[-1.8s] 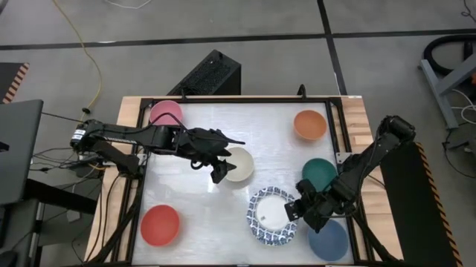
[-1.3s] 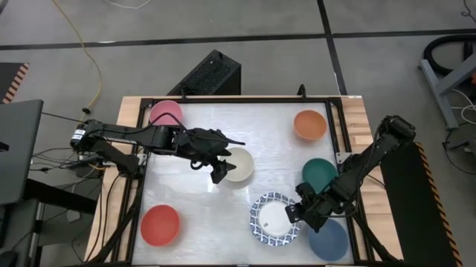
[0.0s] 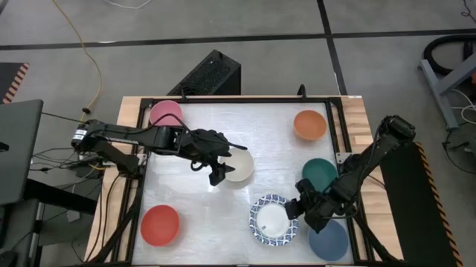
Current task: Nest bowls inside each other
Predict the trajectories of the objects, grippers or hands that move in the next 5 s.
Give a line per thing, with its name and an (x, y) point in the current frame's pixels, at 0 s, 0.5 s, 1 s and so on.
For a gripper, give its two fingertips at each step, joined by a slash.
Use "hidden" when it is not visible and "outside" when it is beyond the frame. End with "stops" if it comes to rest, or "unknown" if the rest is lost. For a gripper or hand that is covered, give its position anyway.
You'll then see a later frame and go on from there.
pink bowl: (166, 116) (166, 116) (166, 116) (166, 116) (166, 116) (169, 116) (177, 120) (189, 128) (201, 130) (213, 128) (217, 121)
robot's left gripper: (232, 156)/(235, 168) (220, 143)/(225, 155) (192, 130)/(199, 139) (179, 121)/(187, 130) (176, 123)/(183, 131) (182, 130)/(182, 130) (188, 137)/(188, 137) (192, 148)/(192, 148) (199, 149)/(199, 149) (210, 139)/(210, 139) (209, 127)/(209, 127)
robot's right gripper: (285, 209)/(290, 207) (286, 206)/(291, 204) (287, 204)/(292, 202) (287, 202)/(292, 200) (287, 202)/(292, 200) (286, 203)/(291, 202) (282, 198)/(287, 196) (259, 184)/(262, 182) (246, 151)/(250, 148) (245, 124)/(249, 120) (246, 118)/(250, 113)

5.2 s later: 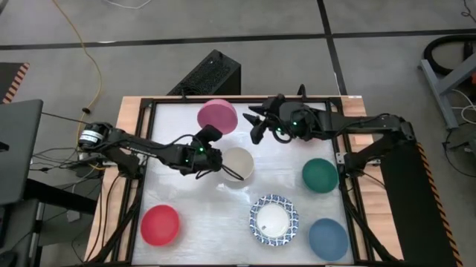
pink bowl: (217, 116) (221, 116) (221, 116) (226, 118) (231, 120) (251, 154) (269, 195) (273, 216) (275, 219) stops
robot's left gripper: (210, 125)/(210, 125) (214, 125)/(214, 125) (214, 125)/(214, 125) (216, 125)/(216, 125) (225, 126)/(223, 130) (197, 106)/(204, 119) (168, 106)/(172, 117) (178, 113)/(181, 125) (182, 115)/(186, 127) (185, 122)/(188, 133) (208, 144)/(212, 155)
robot's right gripper: (243, 113)/(249, 106) (228, 115)/(236, 105) (229, 113)/(236, 105) (238, 109)/(238, 109) (242, 113)/(242, 113) (266, 126)/(266, 126) (276, 187)/(276, 187) (282, 205)/(282, 205) (284, 209)/(285, 208) (282, 207)/(285, 204) (287, 187)/(291, 184)

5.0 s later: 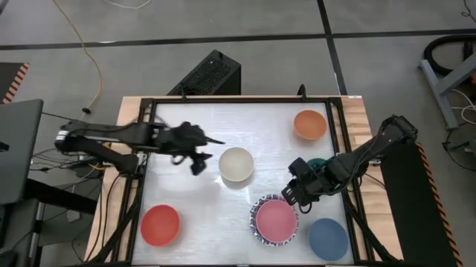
cream bowl: (237, 165) (237, 165) (237, 165) (232, 145) (229, 123) (230, 103) (234, 96) (237, 99) (239, 103) (241, 106) (248, 158)
robot's left gripper: (208, 144)/(212, 155) (222, 144)/(227, 153) (226, 150)/(229, 155) (227, 144)/(227, 144) (215, 106)/(215, 106) (213, 88)/(213, 88) (218, 81)/(218, 81) (218, 82)/(218, 82) (222, 88)/(222, 88) (227, 97)/(230, 100) (212, 112)/(217, 123)
robot's right gripper: (287, 187)/(291, 184) (286, 187)/(290, 183) (285, 185)/(289, 181) (286, 171)/(291, 169) (263, 139)/(268, 135) (258, 112)/(265, 107) (250, 109)/(257, 104) (255, 103)/(262, 99) (256, 98)/(260, 96) (256, 101)/(256, 101) (255, 139)/(255, 139)

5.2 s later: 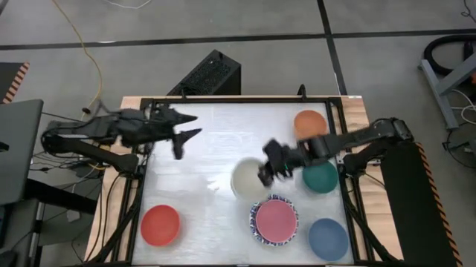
cream bowl: (251, 179) (272, 211) (275, 220) stops
red bowl: (160, 225) (160, 225) (160, 225) (160, 225) (160, 225) (160, 225) (162, 220) (191, 179) (213, 140) (222, 121) (224, 113)
robot's left gripper: (199, 118)/(202, 128) (191, 140)/(191, 150) (191, 159)/(191, 169) (180, 171)/(180, 181) (165, 196)/(162, 206) (163, 202)/(162, 212) (163, 201)/(164, 207) (186, 169)/(186, 169) (203, 130)/(203, 130) (209, 107)/(209, 107) (204, 90)/(204, 90)
robot's right gripper: (259, 170)/(259, 170) (285, 200)/(285, 200) (289, 210)/(291, 209) (282, 209)/(289, 203) (281, 209)/(288, 203) (282, 209)/(289, 203) (281, 209)/(288, 202) (276, 184)/(284, 180) (266, 146)/(274, 142) (250, 115)/(258, 108) (242, 109)/(250, 103)

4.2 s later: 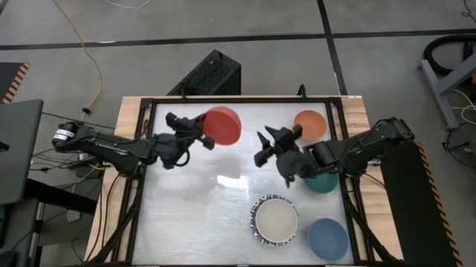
red bowl: (221, 125) (223, 118) (225, 110) (228, 104) (239, 118) (259, 165) (272, 200) (277, 216) stops
robot's left gripper: (205, 114)/(205, 114) (206, 101)/(206, 101) (205, 89)/(205, 89) (211, 95)/(211, 95) (220, 111)/(226, 120) (199, 120)/(205, 132) (198, 128)/(204, 140) (204, 135)/(209, 146) stops
robot's right gripper: (257, 132)/(265, 126) (248, 111)/(256, 104) (239, 108)/(247, 102) (243, 101)/(247, 98) (248, 110)/(248, 110) (265, 156)/(265, 156) (284, 197)/(284, 197) (289, 207)/(291, 207) (286, 211)/(293, 207) (285, 208)/(293, 202) (289, 200)/(296, 194)

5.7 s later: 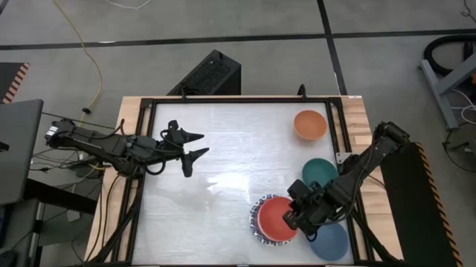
green bowl: (320, 176) (320, 176) (320, 176) (320, 176) (320, 176) (320, 177) (320, 178) (320, 178) (319, 178) (318, 175) (307, 170)
robot's right gripper: (289, 207)/(290, 206) (286, 204)/(286, 204) (292, 214)/(292, 213) (306, 200)/(306, 200) (316, 194)/(324, 186) (312, 189)/(319, 181) (309, 185)/(313, 181) (304, 178)/(305, 176) (301, 186)/(311, 179) (302, 185)/(308, 181) (295, 183)/(295, 183)

